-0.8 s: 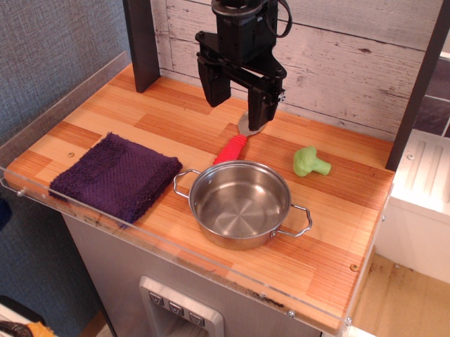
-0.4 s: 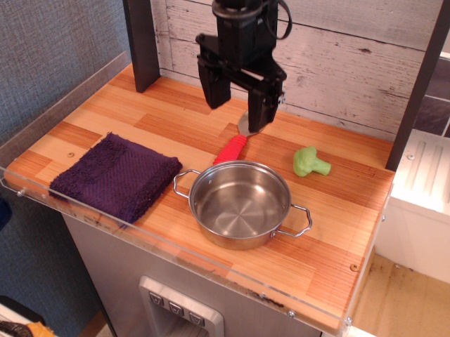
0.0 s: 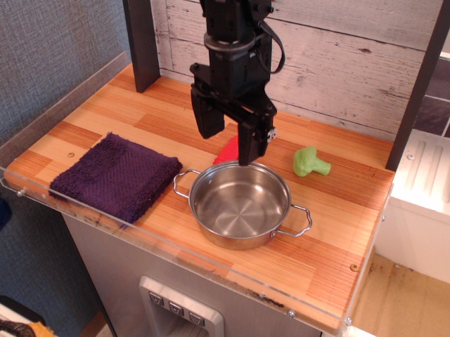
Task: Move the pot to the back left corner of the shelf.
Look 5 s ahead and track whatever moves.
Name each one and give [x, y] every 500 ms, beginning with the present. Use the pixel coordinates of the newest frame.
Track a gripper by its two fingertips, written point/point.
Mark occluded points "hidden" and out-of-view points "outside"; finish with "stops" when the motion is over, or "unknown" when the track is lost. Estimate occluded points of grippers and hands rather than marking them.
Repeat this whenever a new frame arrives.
steel pot with two handles: [240, 204] [240, 204] [240, 204] [240, 204] [248, 204] [258, 205] [269, 205] [208, 104] [185, 90] [172, 90] [158, 92]
black robot gripper: [212, 135]/[250, 163] [223, 162]/[257, 197] [234, 190]/[265, 231] [245, 217]/[273, 266] [254, 227]/[276, 267] [262, 233]/[278, 259] [271, 239]/[280, 252] [226, 125]/[235, 137] [211, 107]/[221, 116] [199, 105]/[208, 112] [184, 107]/[194, 114]

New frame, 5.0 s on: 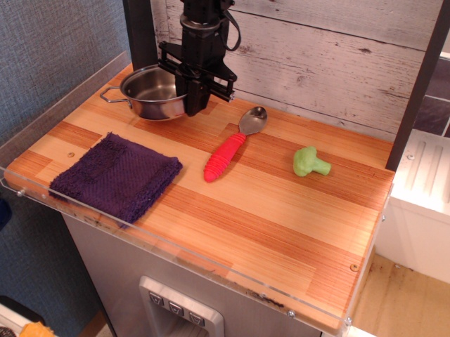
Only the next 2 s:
steel pot with two handles: [158, 92] [144, 102] [139, 106] stops
black robot gripper: [184, 107]/[194, 114] [169, 119]/[179, 125] [161, 126]/[172, 131] [145, 102]/[174, 114] [136, 88]/[174, 103]

